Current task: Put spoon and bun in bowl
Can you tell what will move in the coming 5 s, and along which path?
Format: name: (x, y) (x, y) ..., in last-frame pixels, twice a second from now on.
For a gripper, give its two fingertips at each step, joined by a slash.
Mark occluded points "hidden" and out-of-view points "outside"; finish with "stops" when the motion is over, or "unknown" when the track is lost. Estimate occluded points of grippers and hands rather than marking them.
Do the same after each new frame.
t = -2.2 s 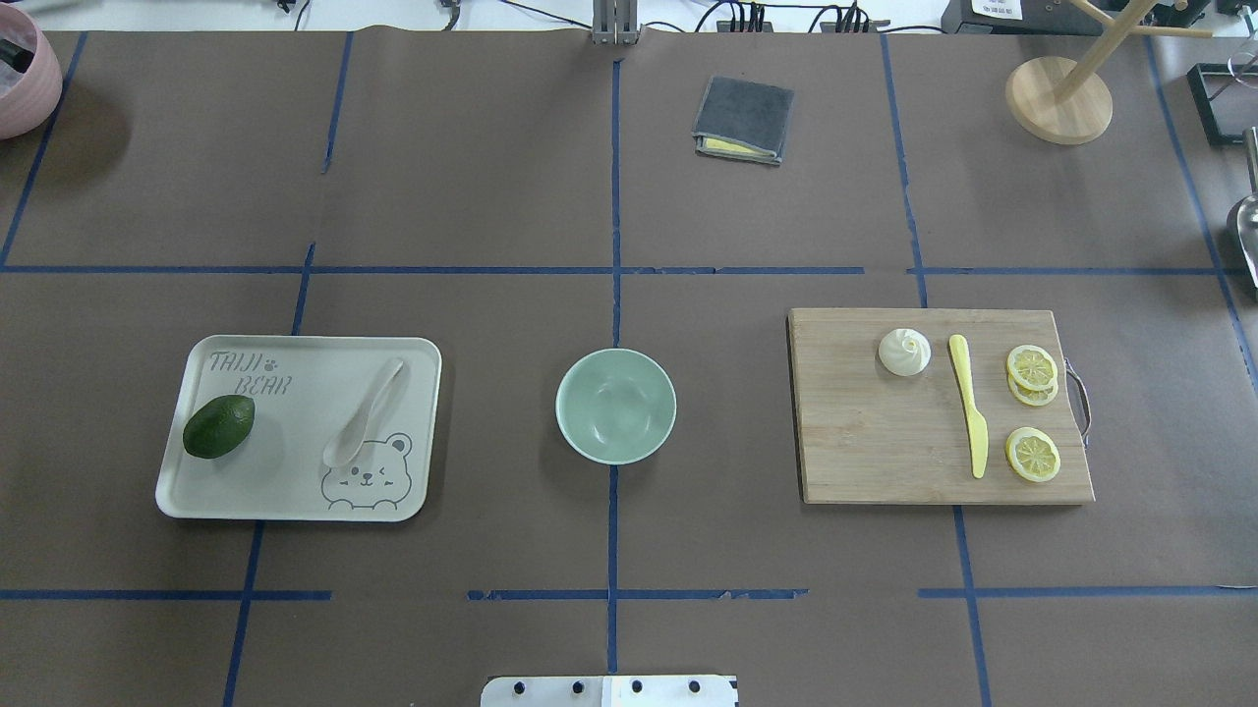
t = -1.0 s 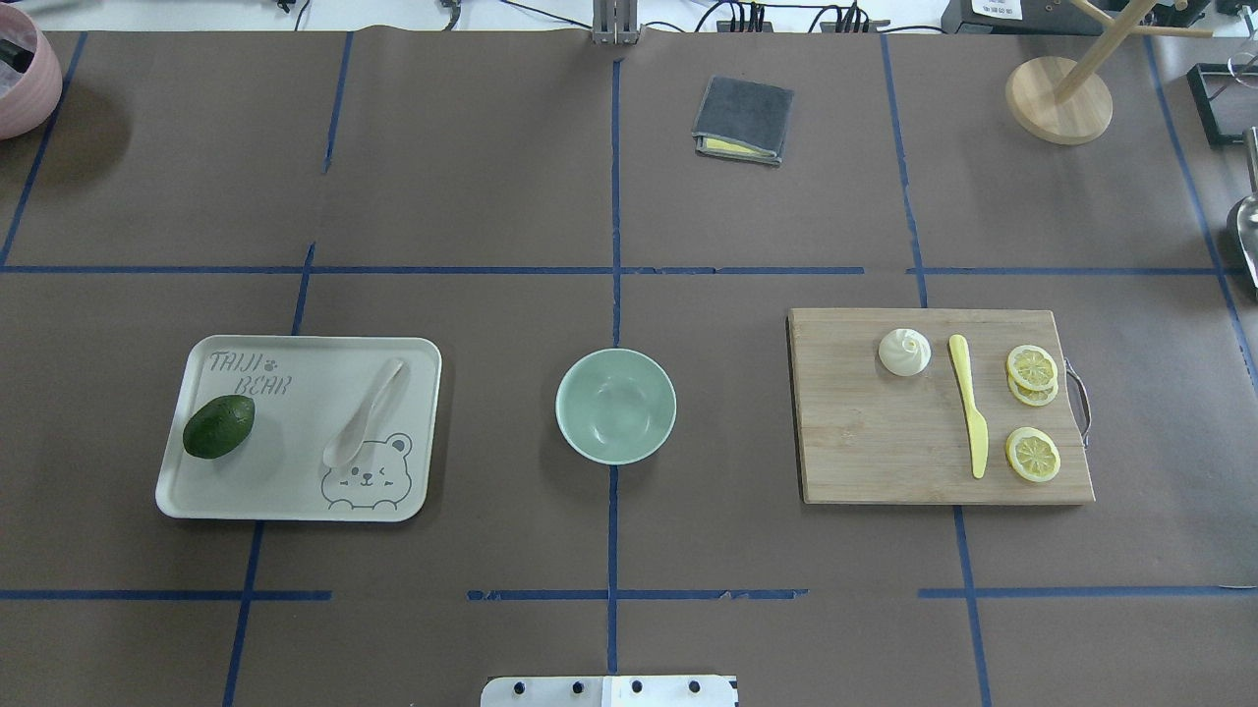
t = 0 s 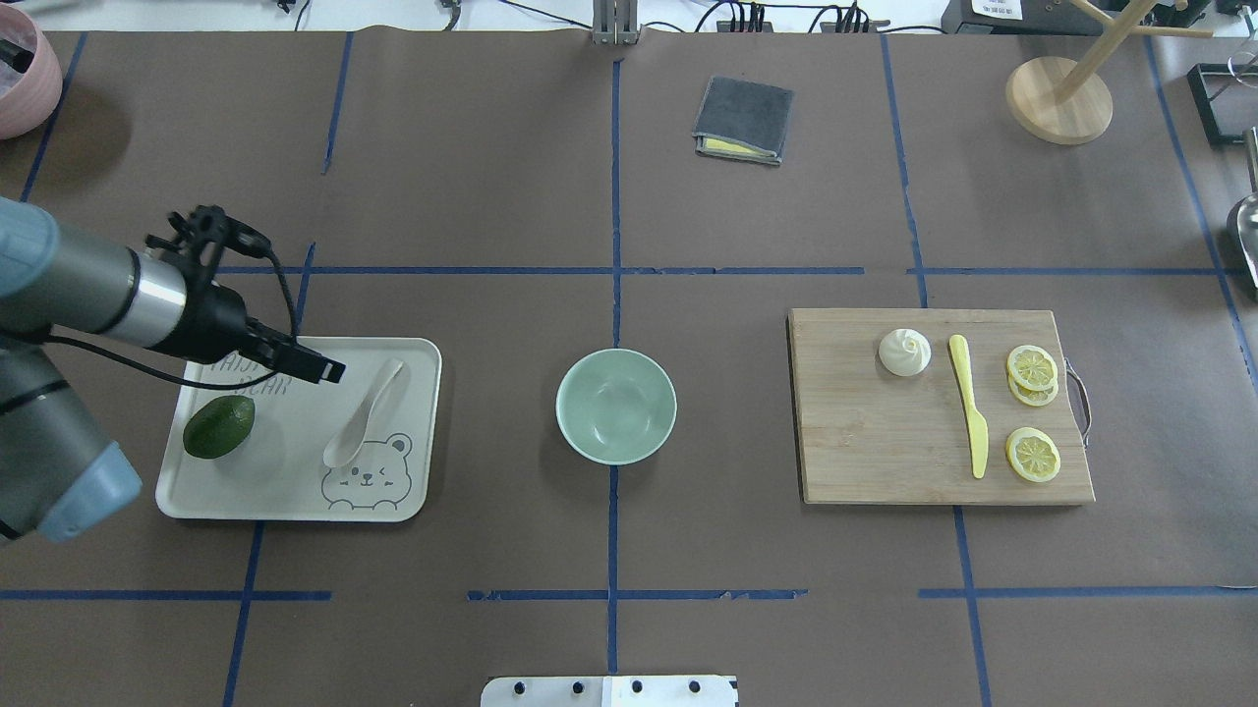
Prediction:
white soup spoon: (360, 418) (360, 418) (360, 418) (410, 389) (508, 355) (588, 354) (608, 371) (614, 385) stops
robot's left gripper: (289, 347)/(336, 374) (341, 389)/(395, 415) (360, 404)/(390, 418) (389, 398)/(400, 404) (521, 331)/(534, 335) (595, 338)/(609, 341) (589, 342)/(632, 351) (518, 300)/(588, 318) (416, 259)/(484, 284) (404, 257)/(472, 283) (405, 257)/(472, 282)
robot's right gripper: outside outside outside outside outside outside outside (1119, 305)/(1178, 289) (935, 306)/(1000, 308) (892, 341)/(957, 344) (888, 346)/(947, 349)

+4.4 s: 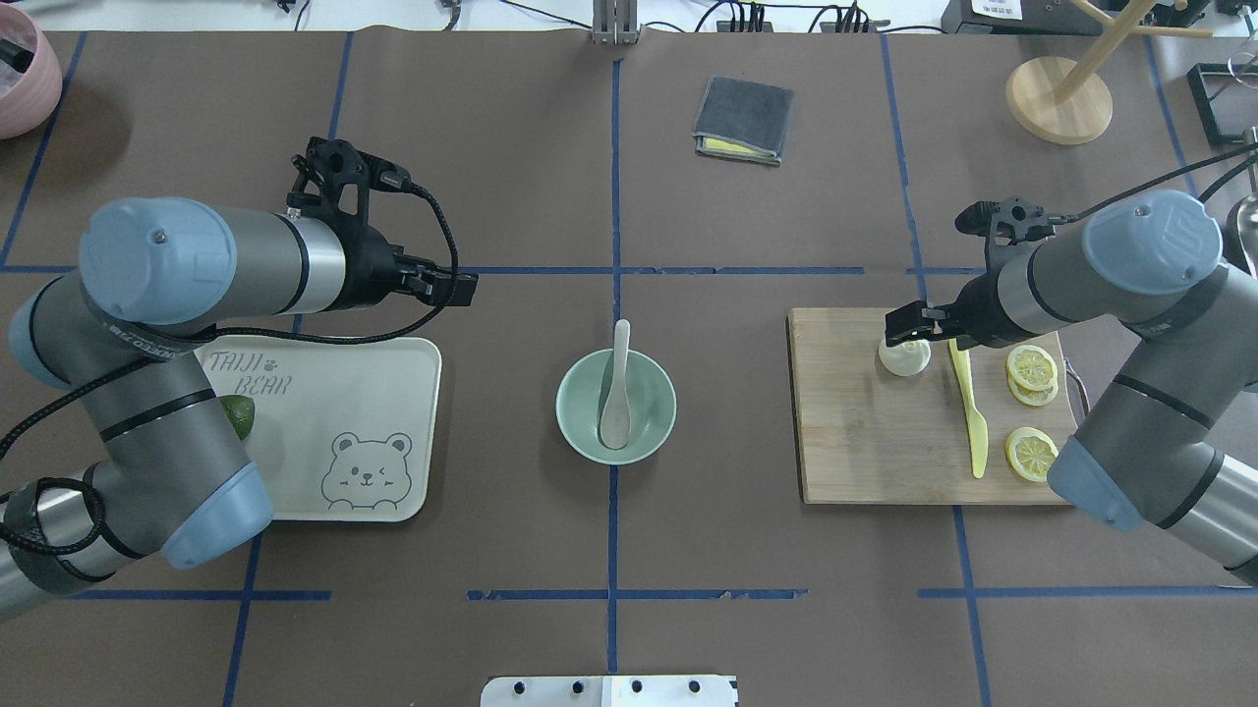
white steamed bun: (904, 352) (904, 352) (904, 352) (898, 349) (838, 341) (725, 358) (639, 402) (615, 417) (619, 419) stops
robot's left gripper: (405, 257)/(472, 283) (405, 257)/(472, 282) (405, 257)/(472, 282) (405, 256)/(473, 281) (397, 258)/(465, 284) (374, 264)/(443, 292) (372, 261)/(440, 289) (370, 261)/(439, 288) (367, 261)/(436, 288) (291, 276)/(356, 311) (72, 226)/(130, 278)
robot's right gripper: (892, 336)/(957, 340) (889, 346)/(948, 349) (883, 352)/(940, 354) (888, 354)/(919, 355) (844, 329)/(856, 329) (723, 356)/(731, 357) (630, 406)/(643, 409) (601, 407)/(635, 415) (601, 404)/(639, 413) (702, 357)/(745, 370) (972, 269)/(1016, 278)

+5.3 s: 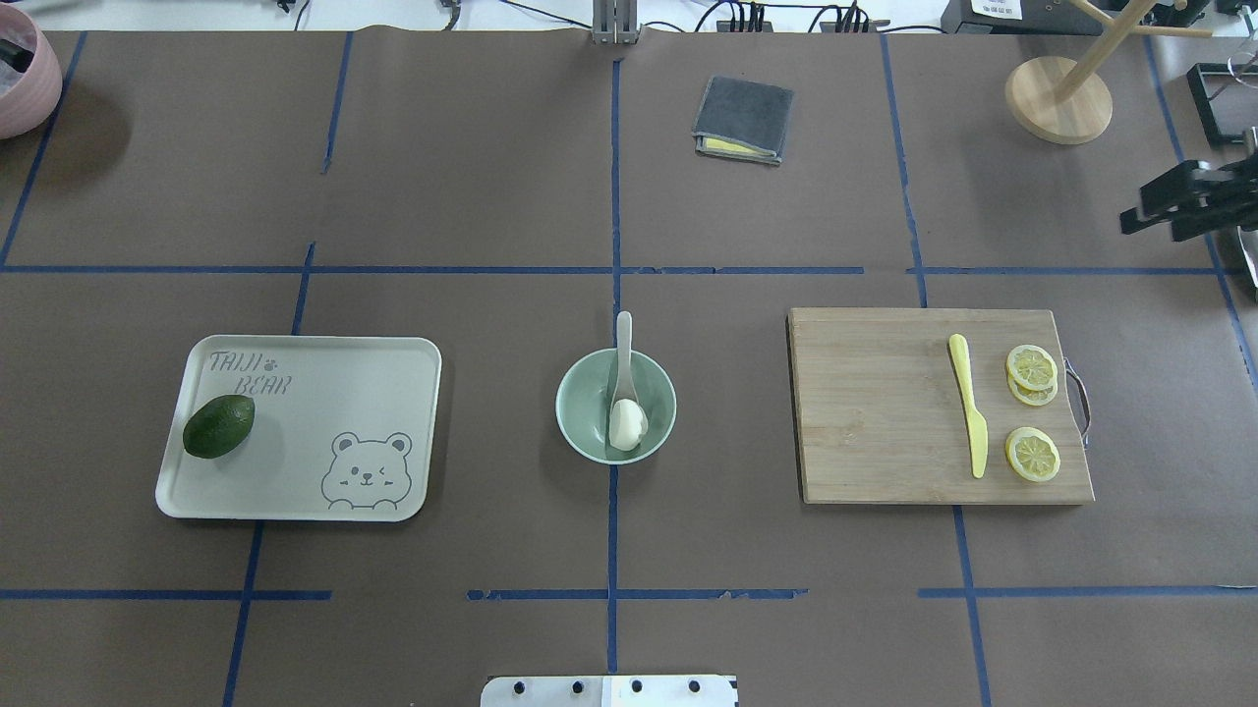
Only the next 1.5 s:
robot's right gripper: (1120, 228)/(1166, 235) outside outside outside

